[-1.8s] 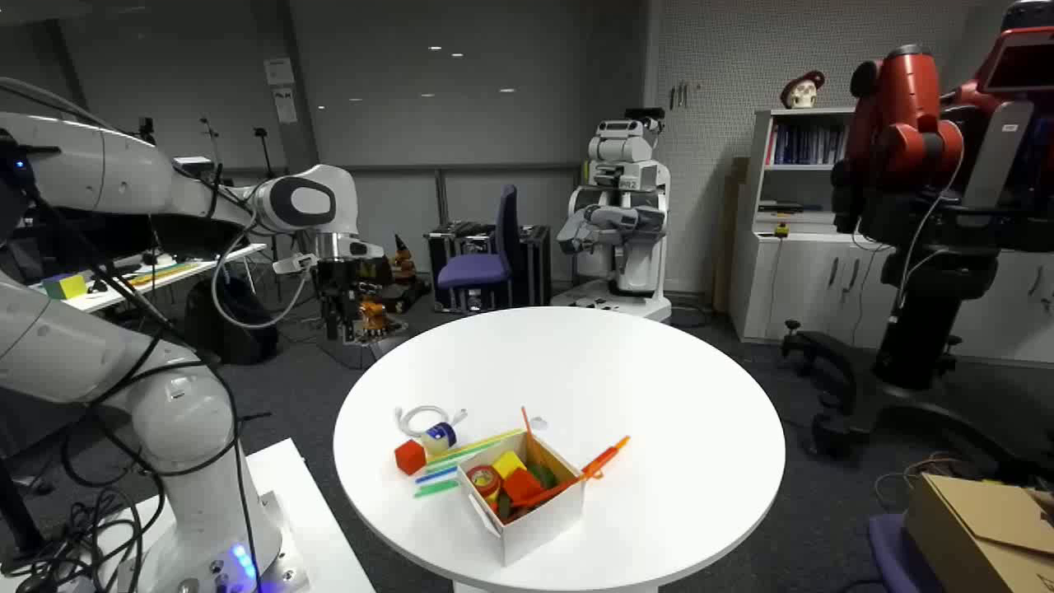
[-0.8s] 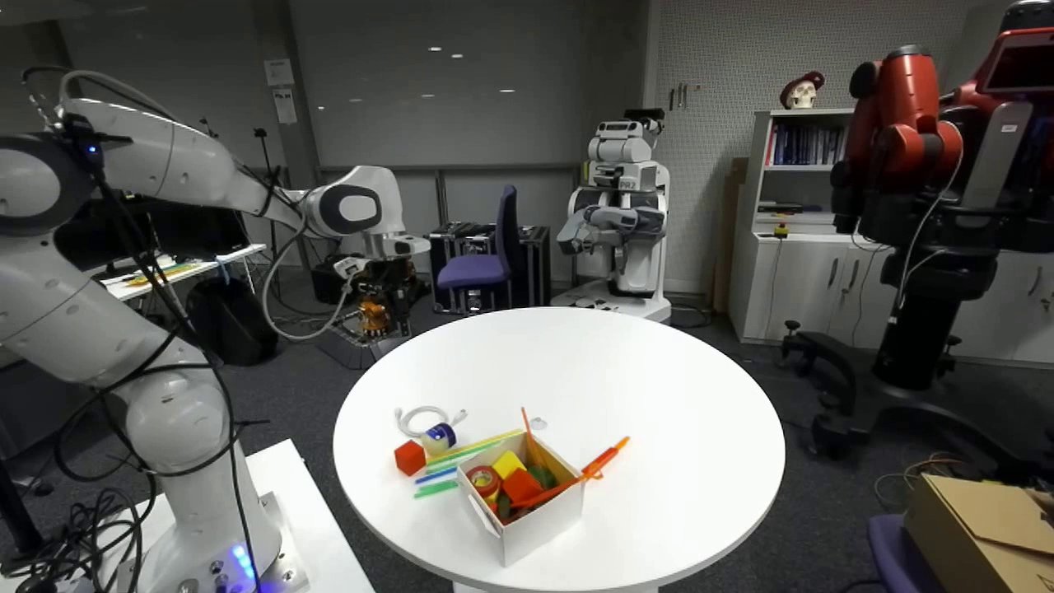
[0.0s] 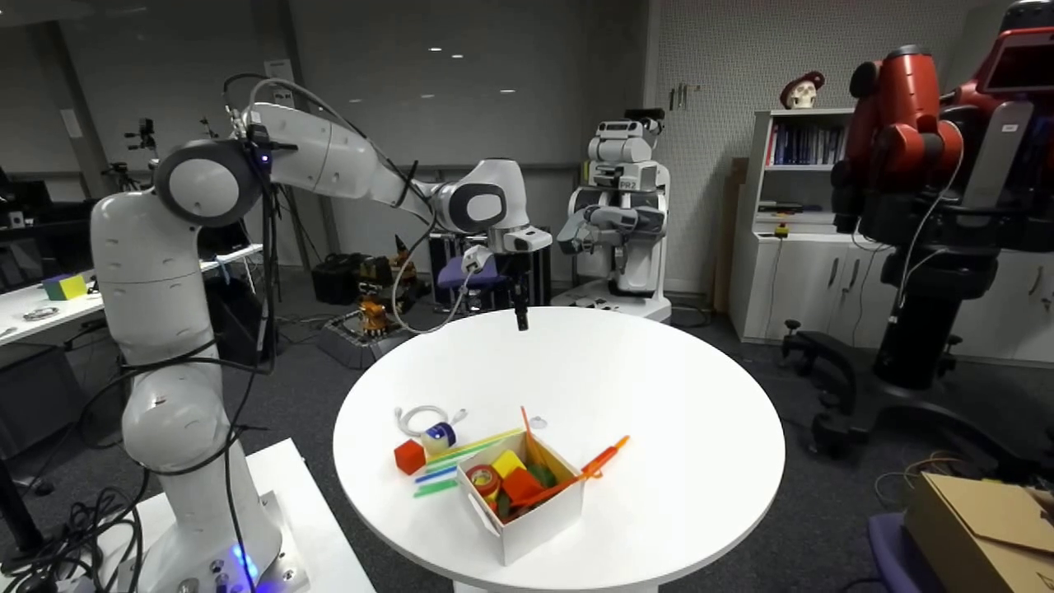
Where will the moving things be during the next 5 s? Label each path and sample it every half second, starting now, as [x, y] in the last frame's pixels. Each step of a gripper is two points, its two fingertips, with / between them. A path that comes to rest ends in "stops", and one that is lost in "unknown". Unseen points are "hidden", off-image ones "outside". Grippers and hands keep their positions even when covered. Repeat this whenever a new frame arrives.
gripper: [524, 330]/[521, 316] [577, 367]/[567, 357] [603, 424]/[587, 414] [595, 443]/[581, 421] [594, 444]/[580, 423] [601, 439]/[585, 419] [612, 465]/[590, 446] [614, 468]/[591, 450] [611, 472]/[587, 453] [606, 480]/[587, 465] [601, 473]/[594, 469]

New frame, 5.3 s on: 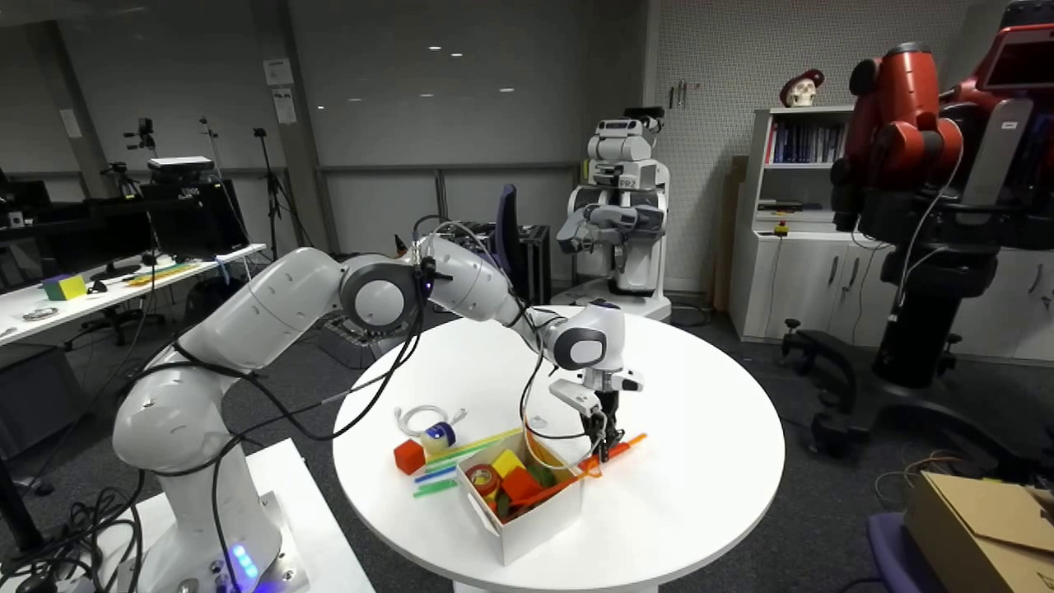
orange plastic tube: [609, 453] [610, 413] [598, 390] [592, 394] [577, 403] [572, 410] [557, 432] [532, 450] [517, 459] [512, 465] [512, 466]
gripper: [603, 464]/[597, 460] [601, 417]/[596, 412] [584, 403]/[580, 397] [581, 410]/[577, 403] [565, 416]/[562, 410] [559, 423]/[556, 416] [546, 444]/[542, 438] [519, 466]/[515, 460] [502, 474]/[498, 468] [501, 477]/[489, 460] [503, 474]/[485, 450]

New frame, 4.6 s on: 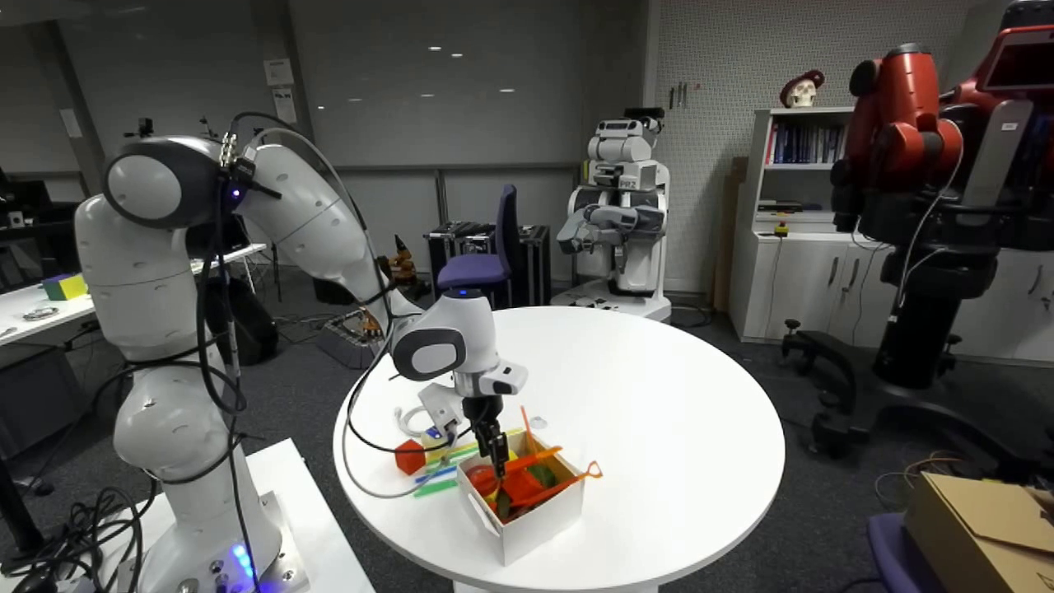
gripper: [502, 476]/[487, 457] [503, 474]/[485, 450] [491, 478]/[475, 449] [492, 480]/[472, 451] [488, 485]/[465, 458] [487, 477]/[462, 452] [487, 462]/[462, 438] [473, 443]/[447, 423] [461, 425]/[439, 405] [469, 420]/[461, 397] [488, 431]/[487, 408]

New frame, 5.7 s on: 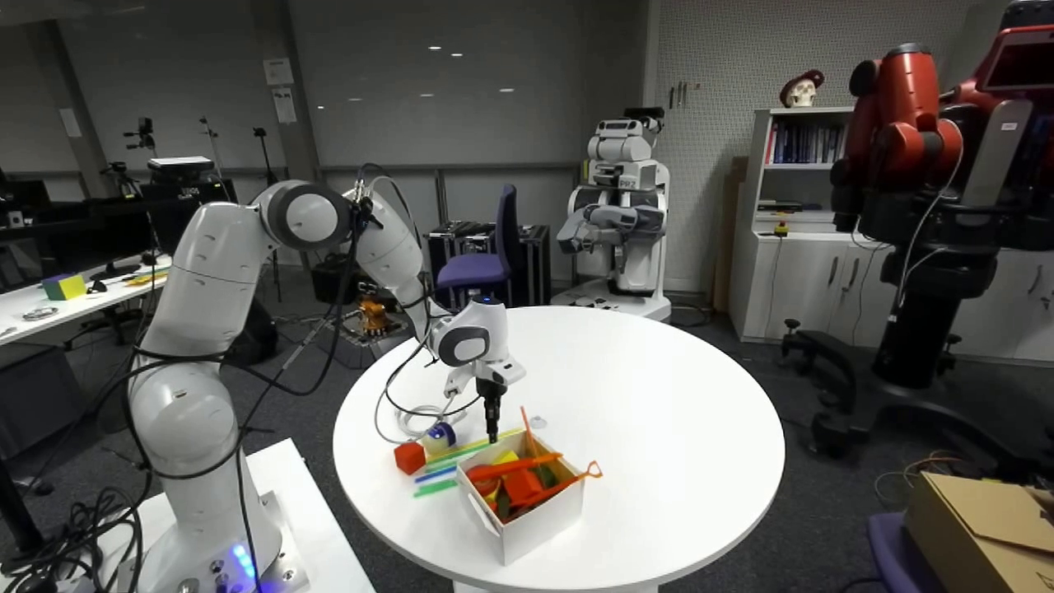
yellow straw: [473, 446] [473, 446] [473, 446] [473, 446] [473, 446] [472, 441] [471, 435] [466, 423] [457, 417] stops
green straw: [473, 450] [473, 450] [473, 450] [473, 450] [473, 448] [473, 444] [473, 439] [469, 429] [460, 421] [454, 416] [449, 419]
gripper: [495, 443]/[495, 422] [496, 450]/[496, 429] [495, 450]/[494, 429] [497, 451]/[493, 431] [500, 451]/[495, 438] [498, 447]/[497, 445] [497, 442]/[497, 442] [490, 427]/[490, 427] [476, 411]/[476, 411] stops

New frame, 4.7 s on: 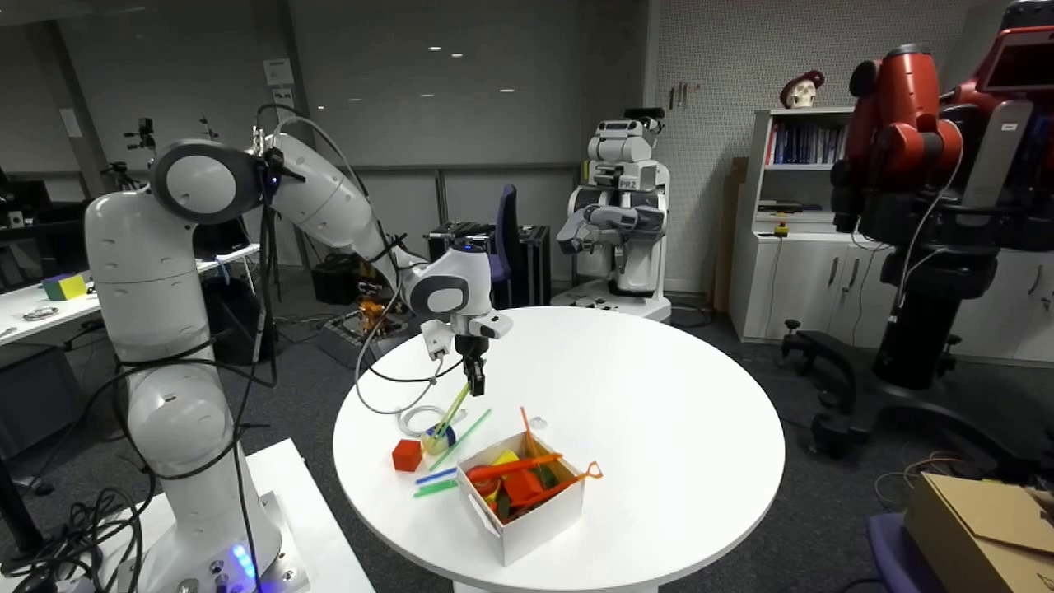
yellow straw: [453, 412] [448, 416] [453, 412] [465, 396] [486, 398] [511, 408] [519, 417] [519, 426] [519, 434] [523, 440] [529, 447]
green straw: [453, 415] [448, 420] [455, 415] [466, 399] [485, 401] [509, 412] [515, 421] [512, 430] [509, 439] [514, 454] [520, 470]
gripper: [476, 398]/[476, 398] [469, 408]/[469, 408] [475, 405]/[475, 405] [491, 381]/[491, 381] [522, 378]/[522, 378] [547, 396]/[547, 396] [547, 412]/[547, 412] [541, 422]/[541, 422] [544, 432]/[544, 432] [541, 449]/[541, 449] [538, 465]/[538, 461]

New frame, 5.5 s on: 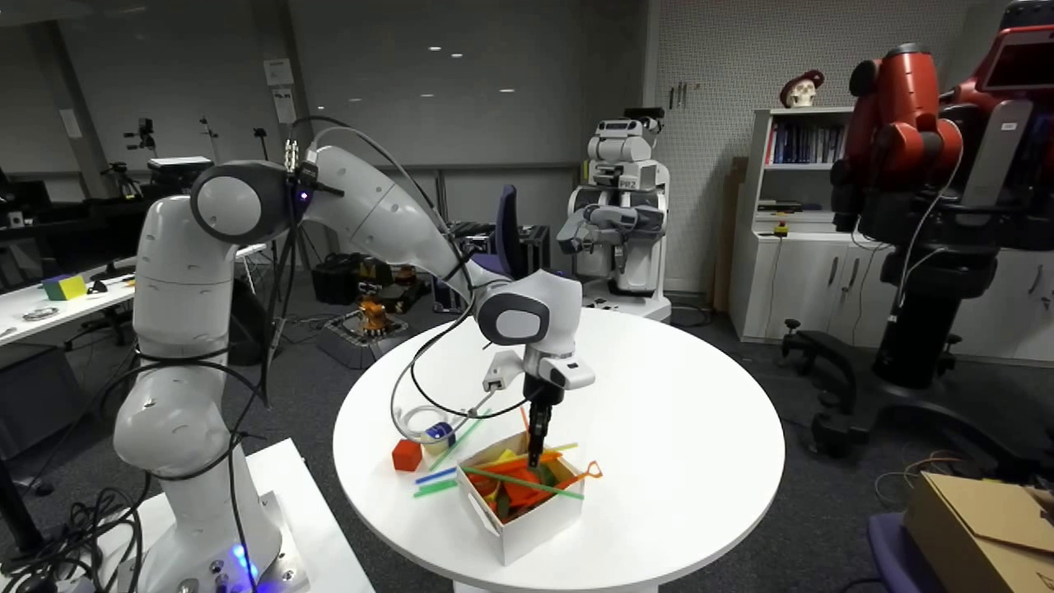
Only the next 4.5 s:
gripper: [534, 469]/[536, 450] [530, 460]/[532, 433] [513, 427]/[510, 402] [487, 402]/[473, 383] [482, 408]/[455, 394] [483, 419]/[454, 408] [486, 424]/[460, 414] [490, 424]/[464, 416] stops

